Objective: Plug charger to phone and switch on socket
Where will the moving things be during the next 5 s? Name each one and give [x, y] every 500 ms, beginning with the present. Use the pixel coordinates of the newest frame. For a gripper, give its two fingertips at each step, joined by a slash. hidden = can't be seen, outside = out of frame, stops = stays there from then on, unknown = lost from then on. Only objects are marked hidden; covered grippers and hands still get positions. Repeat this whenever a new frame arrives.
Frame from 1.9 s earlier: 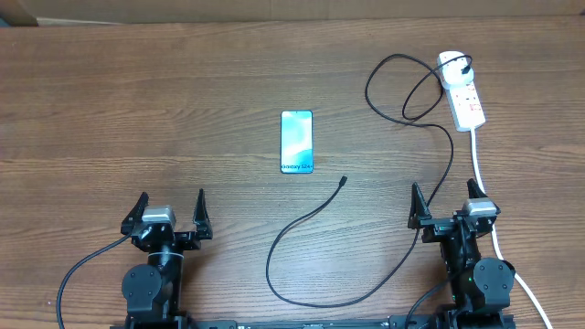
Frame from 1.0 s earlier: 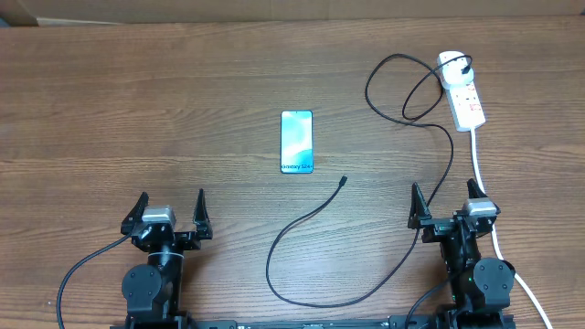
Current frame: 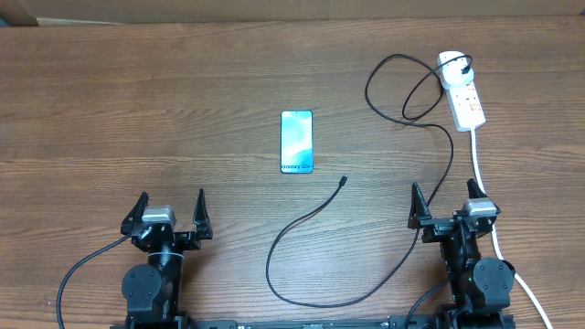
robot's left gripper: [148, 195]/[198, 193] [148, 195]/[198, 193] [152, 197]/[197, 190] [160, 200]/[191, 187] [148, 180]/[187, 181] [130, 178]/[178, 175] [180, 134]/[226, 162] [174, 145]/[221, 143] [204, 154]/[255, 153] [222, 146]/[279, 143] [253, 149]/[304, 143]

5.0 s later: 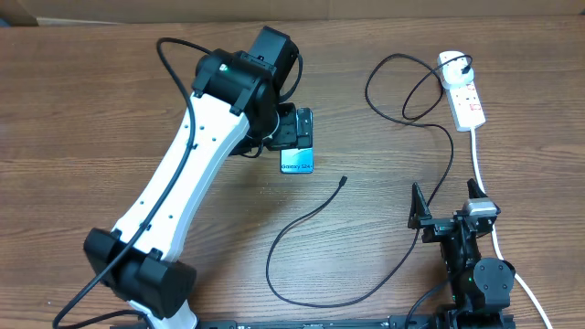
robot's left gripper: [253, 149]/[304, 143] [253, 156]/[303, 150] [260, 142]/[310, 135] [254, 115]/[303, 107] [266, 116]/[312, 108] [274, 135]/[317, 132] [278, 135]/[319, 133] [278, 132]/[319, 131] [278, 138]/[318, 138] [280, 141]/[319, 143] [280, 142]/[320, 144]

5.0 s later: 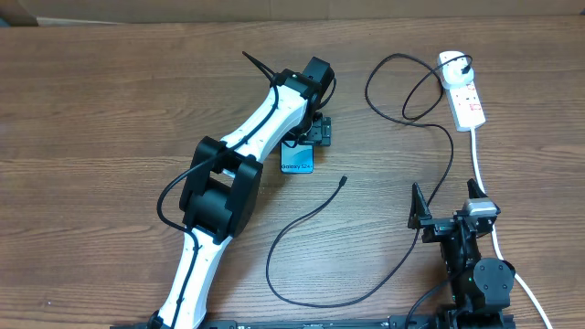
robot's left gripper: [280, 142]/[320, 144] [280, 144]/[319, 144] [281, 145]/[317, 144] [280, 145]/[318, 144] [281, 147]/[316, 145] [281, 147]/[315, 145] [281, 147]/[312, 144] [280, 146]/[309, 144] [280, 146]/[309, 144] [277, 147]/[306, 145] [275, 145]/[304, 142]

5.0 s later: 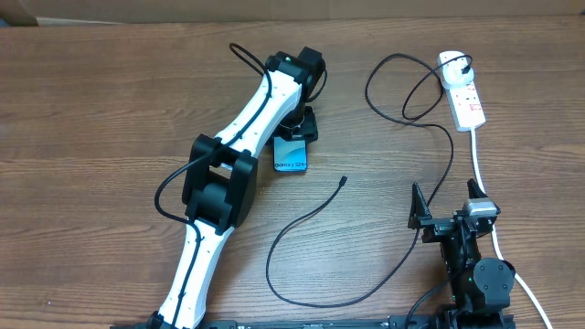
Galaxy smartphone with blue screen: [290, 140] [288, 138] [296, 123] [304, 106] [297, 99] [290, 91] [289, 88] [289, 86] [289, 86] [289, 89] [288, 97]
robot's left gripper: [275, 145]/[304, 142] [275, 144]/[304, 139] [287, 137]/[314, 126] [298, 115]/[313, 91] [294, 97]/[302, 68] [288, 101]/[294, 69] [288, 98]/[293, 66] [289, 96]/[292, 64] [289, 96]/[292, 64] [288, 98]/[293, 67] [284, 106]/[292, 76]

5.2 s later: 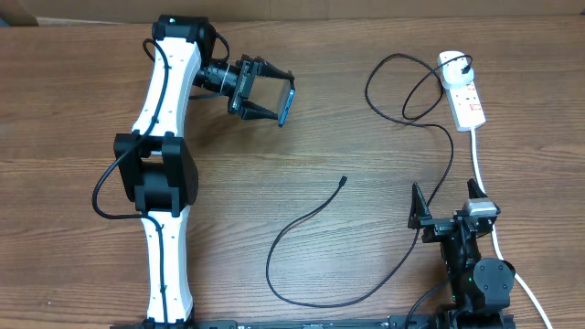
Galaxy smartphone with blue screen: [287, 101] [292, 121] [271, 128] [290, 131] [292, 130] [292, 130] [292, 127] [263, 114] [265, 107] [276, 102] [287, 97]
robot's left gripper: [281, 111]/[290, 82] [286, 131]/[306, 111] [261, 134]/[286, 124] [278, 134]/[305, 131] [275, 133]/[303, 131] [277, 132]/[304, 130] [280, 135]/[307, 131] [242, 118]/[273, 102] [269, 113]/[296, 91] [277, 112]/[303, 89] [278, 109]/[303, 87]
robot's right gripper: [417, 186]/[467, 182] [417, 186]/[467, 182] [417, 186]/[467, 182] [417, 186]/[467, 182] [417, 186]/[467, 182] [417, 186]/[467, 182] [417, 186]/[467, 182] [417, 186]/[467, 182] [390, 199]/[432, 179] [398, 240]/[409, 196] [412, 213]/[435, 189]

